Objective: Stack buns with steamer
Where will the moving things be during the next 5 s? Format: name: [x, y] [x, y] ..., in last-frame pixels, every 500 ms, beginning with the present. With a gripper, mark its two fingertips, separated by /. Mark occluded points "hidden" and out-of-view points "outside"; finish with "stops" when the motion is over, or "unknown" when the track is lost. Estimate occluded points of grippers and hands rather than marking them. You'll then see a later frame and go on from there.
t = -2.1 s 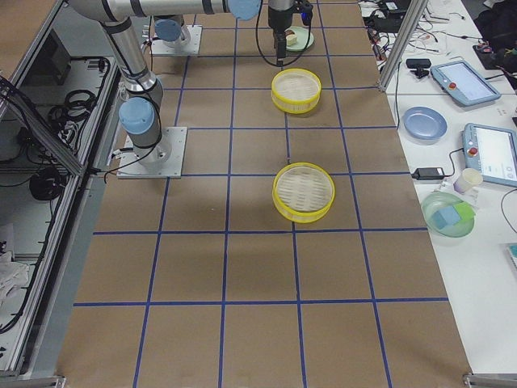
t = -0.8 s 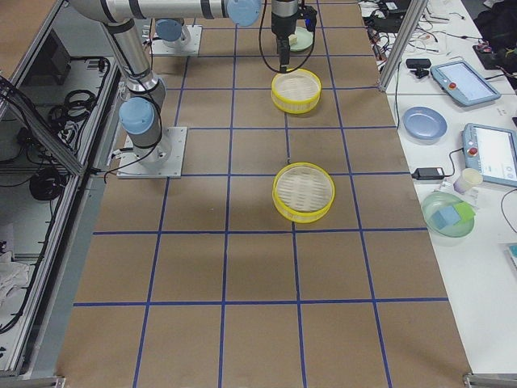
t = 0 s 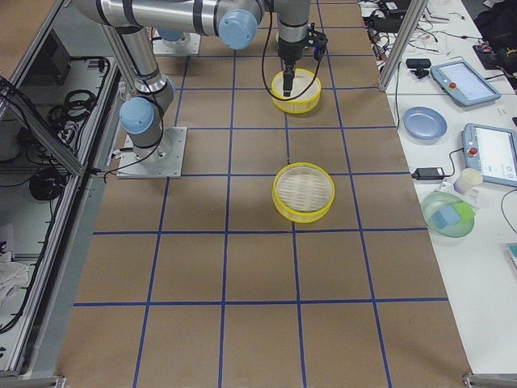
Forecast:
yellow steamer tray: [304, 192] [304, 192] [304, 192] [304, 192] [304, 192] [304, 192] [304, 192] [302, 192] [302, 191] [307, 184] [308, 163]
white bun: hidden hidden hidden [292, 40] [297, 40] [302, 40] [304, 44] [300, 64] [297, 80] [298, 81] hidden
robot's left gripper: [292, 15]/[287, 23] [296, 30]/[288, 37] [295, 39]/[287, 44] [293, 42]/[291, 43] [300, 34]/[299, 35] [307, 38]/[306, 39] [308, 56]/[308, 57] [299, 72]/[299, 74] [298, 67]/[298, 72] [299, 43]/[300, 52] [298, 18]/[299, 26]
robot's right gripper: [291, 83]/[288, 102] [303, 116]/[298, 136] [307, 170]/[305, 193] [306, 193]/[307, 216] [304, 200]/[305, 223] [304, 205]/[306, 227] [303, 210]/[304, 225] [303, 216]/[303, 220] [305, 216]/[305, 219] [311, 209]/[311, 211] [315, 188]/[315, 190]

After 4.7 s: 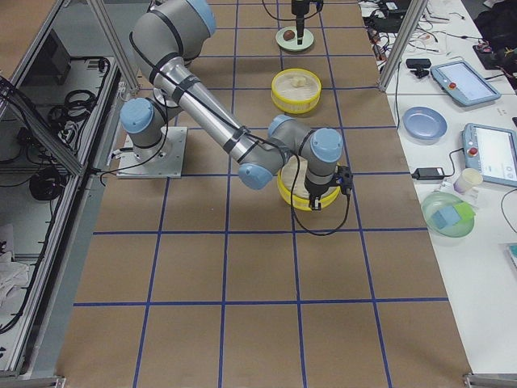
yellow steamer tray: [309, 181] [307, 150] [306, 119] [305, 93] [303, 84] [302, 78] [301, 79] stops
robot's left gripper: [300, 31]/[301, 40] [295, 14]/[298, 22] [286, 22]/[292, 29] [283, 30]/[290, 37] [285, 34]/[291, 41] [289, 37]/[290, 39] [294, 32]/[295, 33] [297, 32]/[298, 33] stops
robot's right gripper: [313, 201]/[313, 203] [316, 171]/[316, 173] [310, 129]/[309, 131] [298, 103]/[298, 104] [296, 90]/[295, 92] [295, 90]/[294, 92] [294, 91]/[293, 92] [293, 92]/[292, 93] [293, 92]/[292, 94] [293, 92]/[291, 94] [296, 84]/[291, 95]

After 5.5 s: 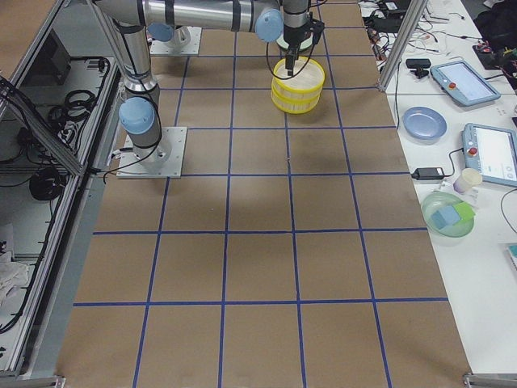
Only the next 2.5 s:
brown bun: hidden hidden [296, 57] [297, 61] [298, 65] [298, 68]
robot's left gripper: [302, 39]/[304, 40] [301, 55]/[302, 55] [293, 59]/[301, 61] [291, 54]/[304, 56] [290, 31]/[297, 38] outside/[283, 9]
robot's right gripper: [296, 61]/[291, 75] [286, 37]/[281, 52] [282, 35]/[282, 50] [280, 33]/[283, 47] [279, 30]/[283, 45] [282, 34]/[286, 50]

